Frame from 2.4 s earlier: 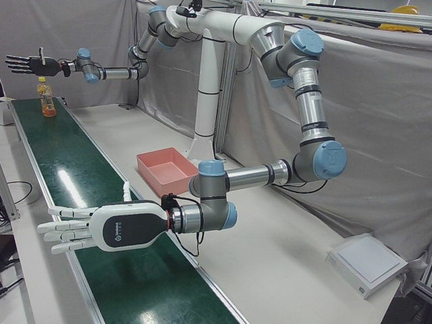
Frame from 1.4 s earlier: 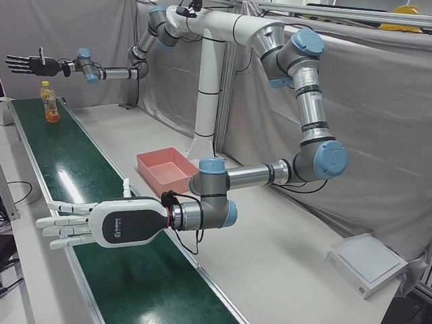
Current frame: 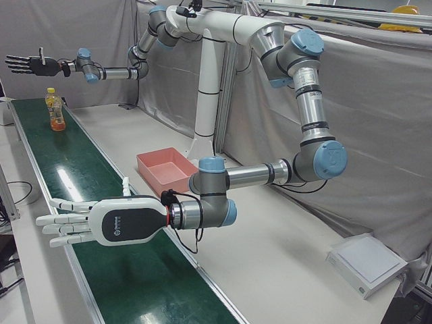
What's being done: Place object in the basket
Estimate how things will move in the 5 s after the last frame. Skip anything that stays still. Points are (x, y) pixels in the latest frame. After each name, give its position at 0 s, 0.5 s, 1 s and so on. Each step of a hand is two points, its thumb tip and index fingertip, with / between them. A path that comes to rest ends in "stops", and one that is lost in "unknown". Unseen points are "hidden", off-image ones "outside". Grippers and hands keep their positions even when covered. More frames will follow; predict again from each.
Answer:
orange drink bottle with yellow cap: (55, 111) (58, 114) (60, 117) (62, 120) (65, 123) (67, 126) (70, 130) (73, 134) (76, 138) (79, 143) (82, 147)
right robot hand: (126, 178)/(51, 201) (126, 177)/(51, 199) (126, 178)/(52, 201) (125, 181)/(54, 206) (124, 183)/(55, 210) (121, 181)/(51, 208) (116, 174)/(47, 197) (109, 166)/(44, 183) (107, 162)/(43, 178) (104, 159)/(39, 174) (103, 157)/(36, 172)

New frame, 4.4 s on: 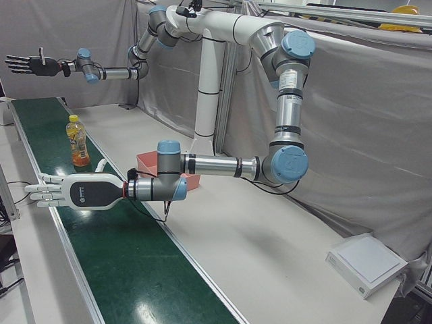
orange drink bottle with yellow cap: (78, 142) (81, 147) (85, 152) (88, 157) (89, 160) (90, 163) (96, 166) (102, 169) (110, 158) (117, 147) (127, 141)
right robot hand: (104, 159)/(39, 175) (104, 157)/(36, 172) (103, 154)/(36, 168) (102, 151)/(38, 163) (101, 149)/(39, 160) (103, 151)/(47, 161) (107, 157)/(66, 166) (111, 163)/(85, 170) (118, 153)/(96, 158) (126, 143)/(106, 146) (135, 137)/(117, 139)

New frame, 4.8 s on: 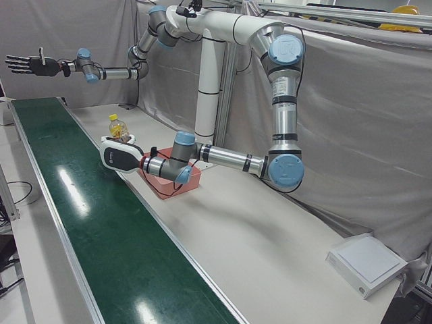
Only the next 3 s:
orange drink bottle with yellow cap: (121, 140) (134, 142) (146, 144) (159, 146) (160, 153) (162, 159) (163, 166)
right robot hand: (130, 136)/(111, 138) (142, 138)/(125, 140) (154, 140)/(138, 142) (166, 142)/(151, 144) (171, 140)/(146, 142) (175, 137)/(142, 140) (179, 134)/(137, 138)

